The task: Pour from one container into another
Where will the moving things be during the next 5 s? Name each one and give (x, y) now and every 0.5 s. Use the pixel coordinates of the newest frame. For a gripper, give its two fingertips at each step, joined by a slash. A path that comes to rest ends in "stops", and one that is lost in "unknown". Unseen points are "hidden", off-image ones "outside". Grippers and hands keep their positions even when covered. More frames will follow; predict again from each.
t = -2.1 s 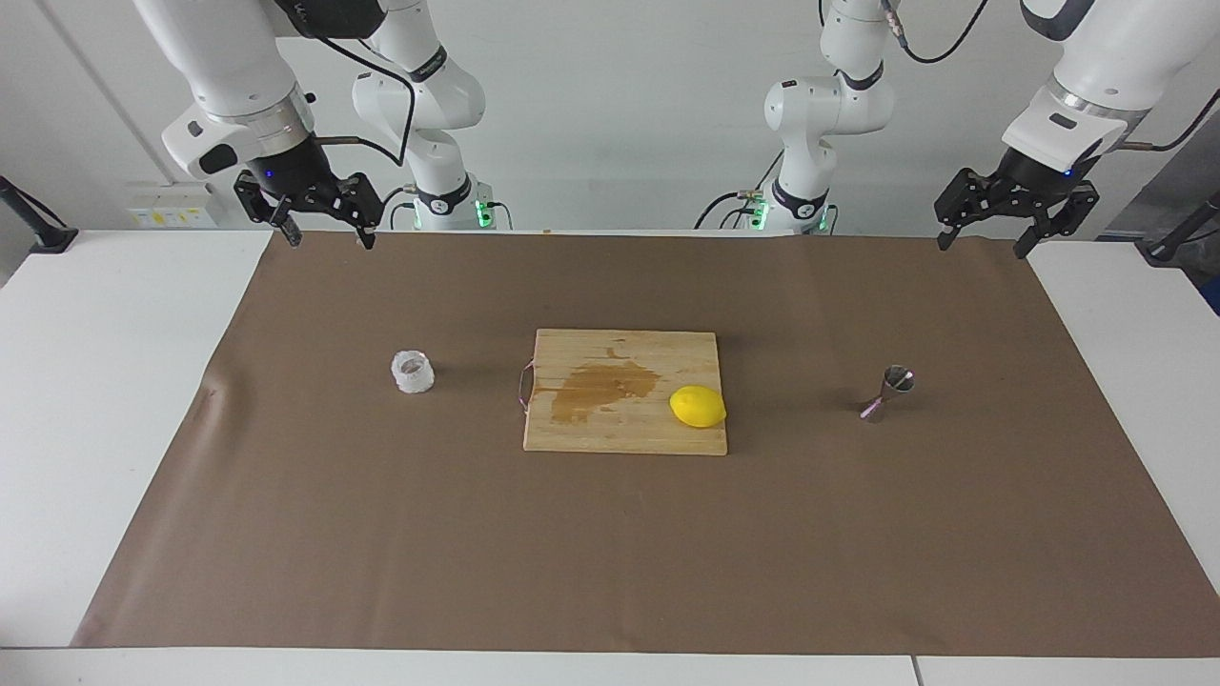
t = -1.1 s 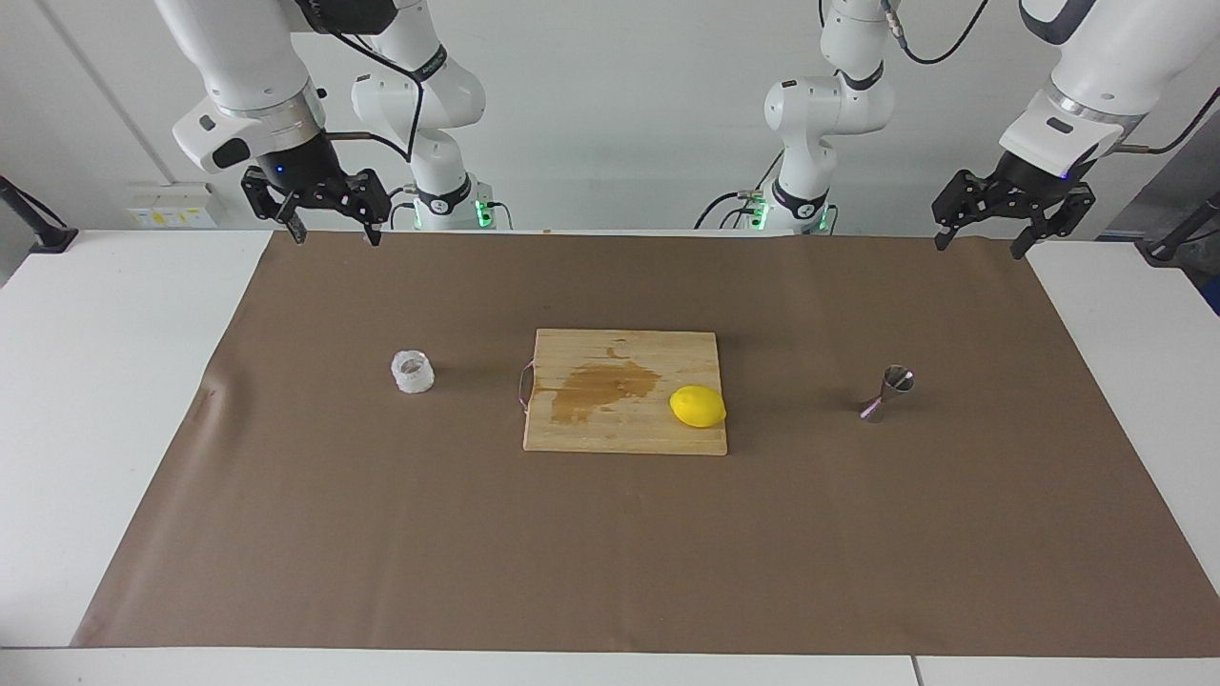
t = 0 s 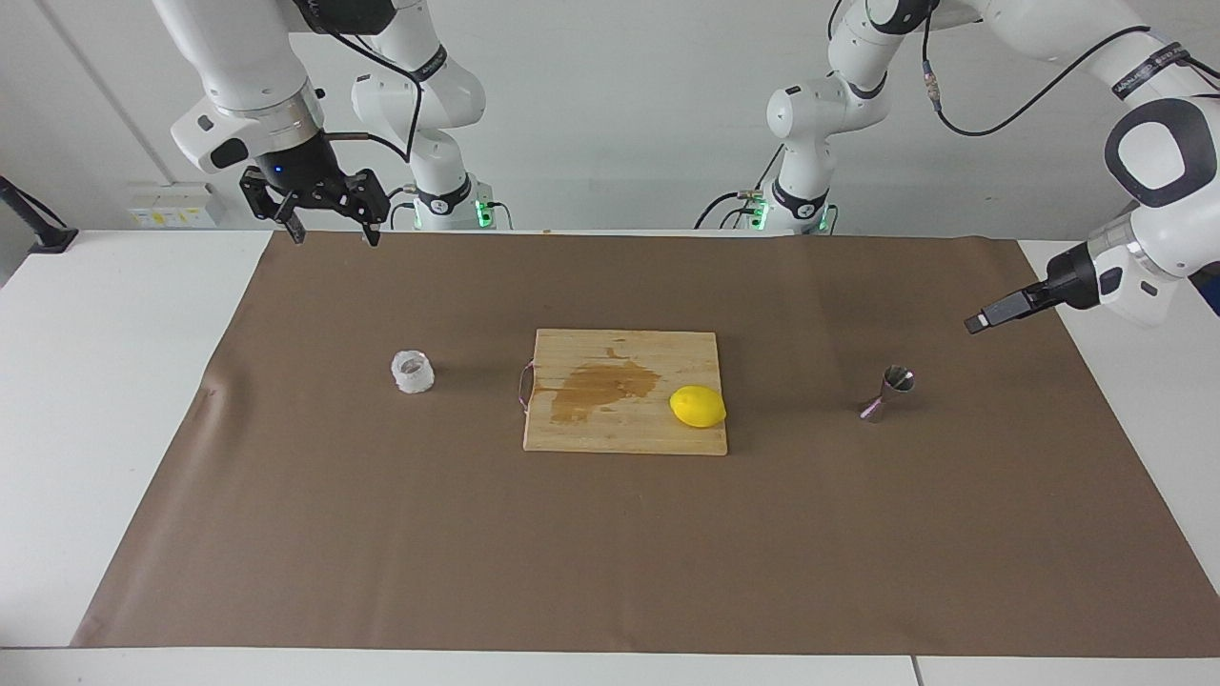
robot's left gripper: (973, 326)/(1010, 314) (988, 355)/(992, 321) (992, 386)/(972, 342) (961, 404)/(939, 358) (939, 406)/(916, 359) (924, 412)/(903, 365) (913, 417)/(890, 369) (908, 415)/(885, 368) stops

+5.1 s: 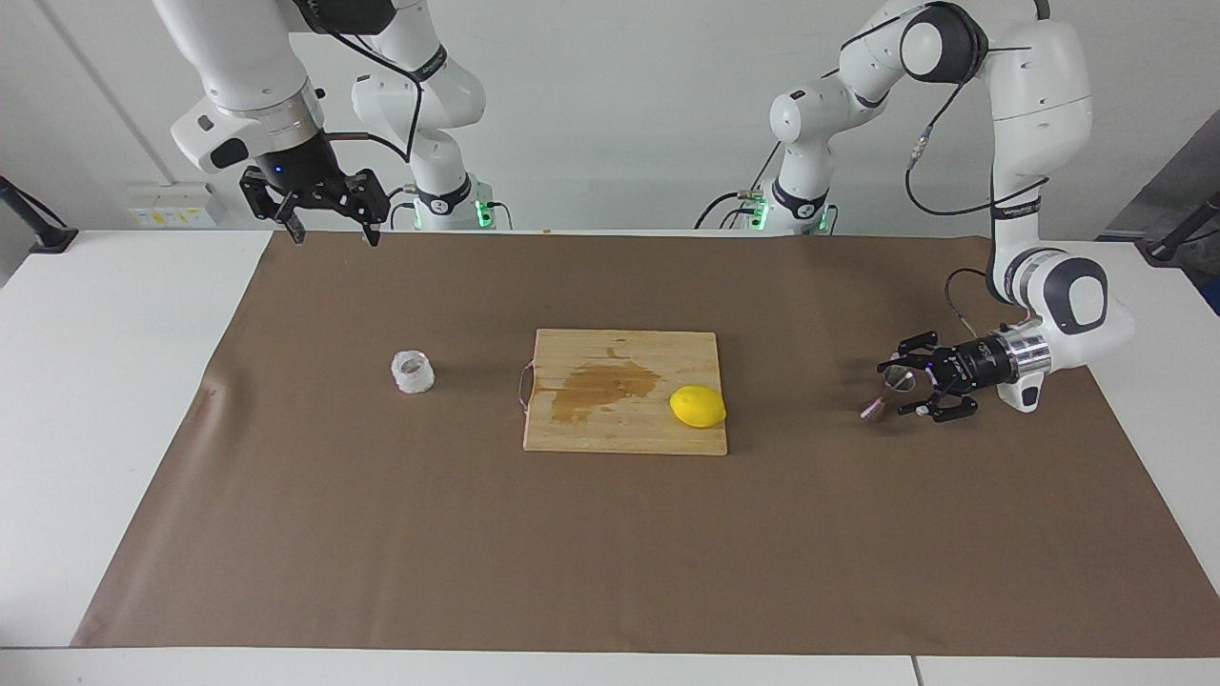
metal jigger: (886, 393) (886, 393) (887, 394) (890, 393) (877, 384) (802, 366) (733, 353) (680, 351) (627, 352) (614, 354) (612, 356)
robot's left gripper: (900, 409)/(882, 374) (895, 405)/(882, 379) (895, 404)/(883, 382) (901, 404)/(889, 381) (878, 388)/(867, 364) (814, 373)/(803, 347) (706, 358)/(695, 333) (645, 353)/(632, 330) (632, 363)/(619, 342) (611, 363)/(598, 342) (610, 368)/(598, 348)

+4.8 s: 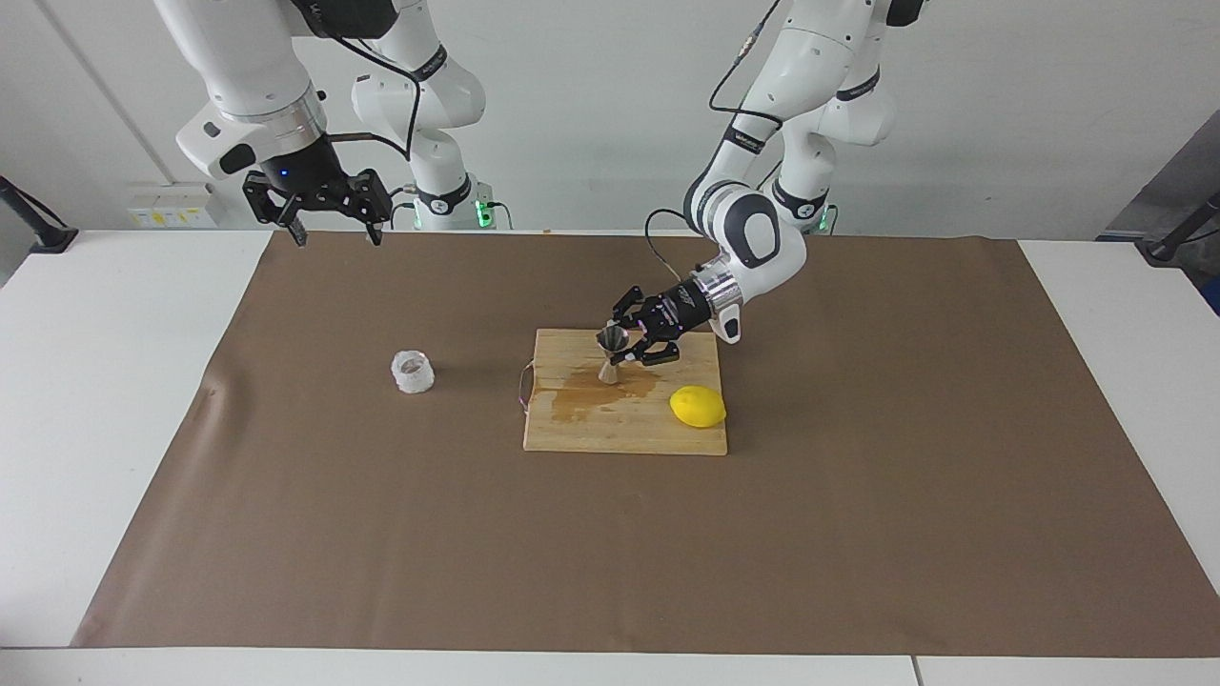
robot's left gripper: (611, 367)/(599, 346) (608, 368)/(596, 348) (608, 369)/(596, 349) (623, 378)/(598, 338) (632, 383)/(604, 342) (634, 382)/(606, 340) (636, 380)/(614, 338) (651, 378)/(631, 334) (700, 378)/(685, 332) (802, 372)/(792, 325) (875, 382)/(873, 336)
robot's right gripper: (307, 240)/(377, 236) (310, 241)/(380, 232) (314, 244)/(384, 231) (317, 250)/(385, 230) (322, 265)/(383, 234) (334, 290)/(378, 250) (358, 315)/(385, 270) (371, 340)/(387, 294) (379, 365)/(389, 322) (381, 379)/(391, 337) (389, 389)/(398, 347)

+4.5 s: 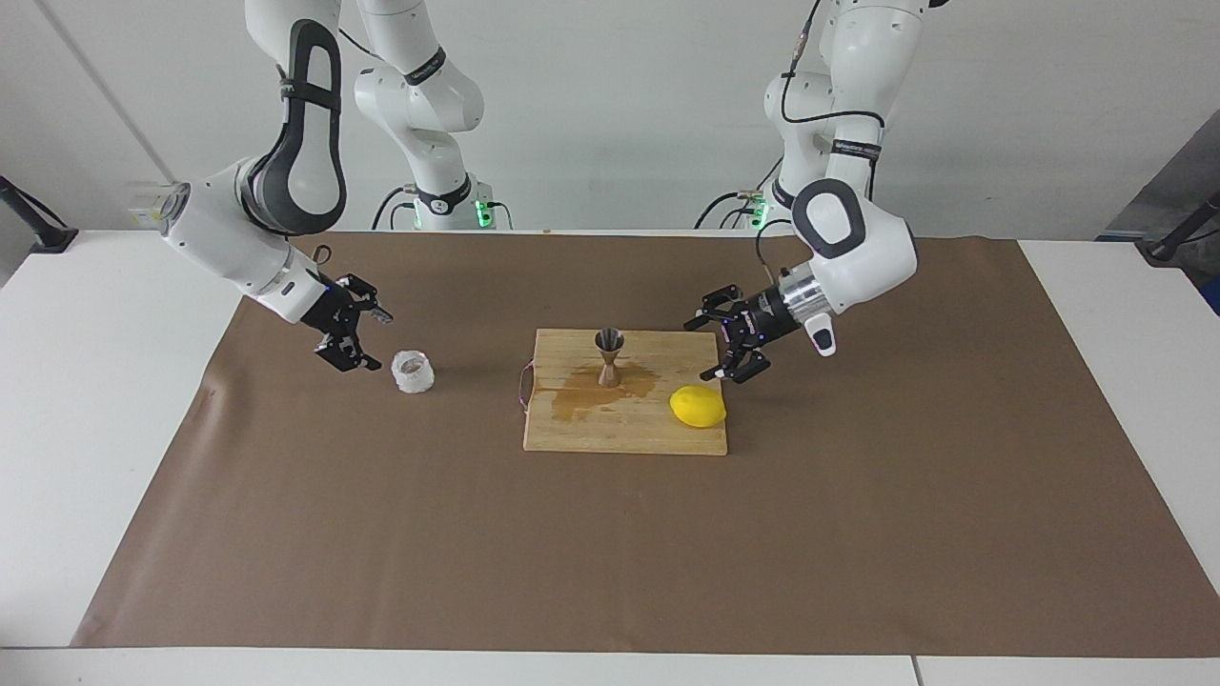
small translucent cup: (412, 372) (412, 372) (412, 372) (412, 372) (412, 372) (412, 371) (418, 366) (428, 364) (471, 349) (479, 348) (537, 343)
robot's left gripper: (795, 373)/(785, 326) (871, 381)/(868, 335) (902, 381)/(923, 346) (932, 367)/(981, 351) (935, 320)/(1001, 325) (927, 298)/(994, 306) (930, 294)/(1000, 301) (930, 275)/(1000, 281) (927, 261)/(996, 266) (928, 252)/(997, 259) (930, 249)/(999, 256)
robot's right gripper: (382, 379)/(392, 336) (389, 388)/(398, 346) (404, 393)/(413, 351) (412, 392)/(421, 351) (413, 392)/(422, 351) (418, 389)/(424, 360) (422, 386)/(427, 365) (438, 381)/(444, 359) (470, 371)/(478, 348) (505, 370)/(514, 346) (542, 361)/(551, 338)

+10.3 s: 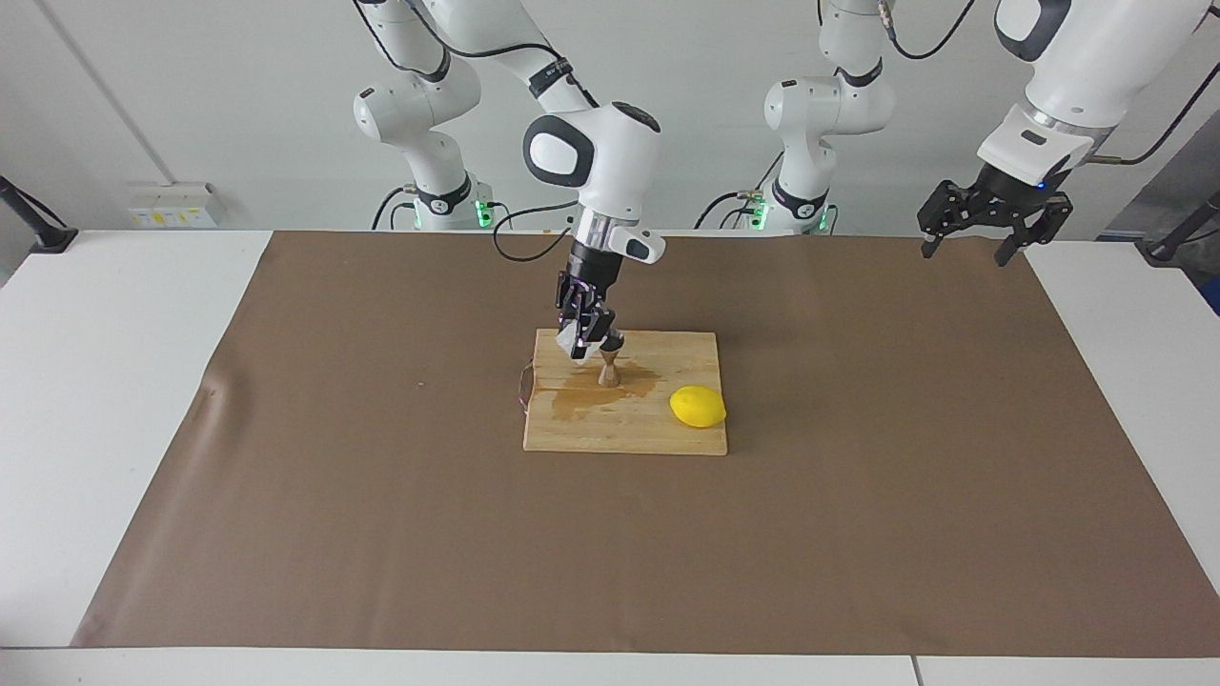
small translucent cup: (579, 339) (580, 339) (584, 338) (588, 337) (586, 337) (582, 334) (576, 328) (536, 332) (469, 343) (439, 348) (442, 356)
robot's right gripper: (577, 357)/(565, 342) (578, 357)/(567, 342) (582, 355)/(572, 339) (583, 354)/(576, 337) (577, 356)/(572, 338) (578, 351)/(576, 332) (546, 349)/(549, 327) (503, 357)/(508, 334) (460, 365)/(466, 341) (439, 369)/(445, 346) (440, 378)/(446, 356)

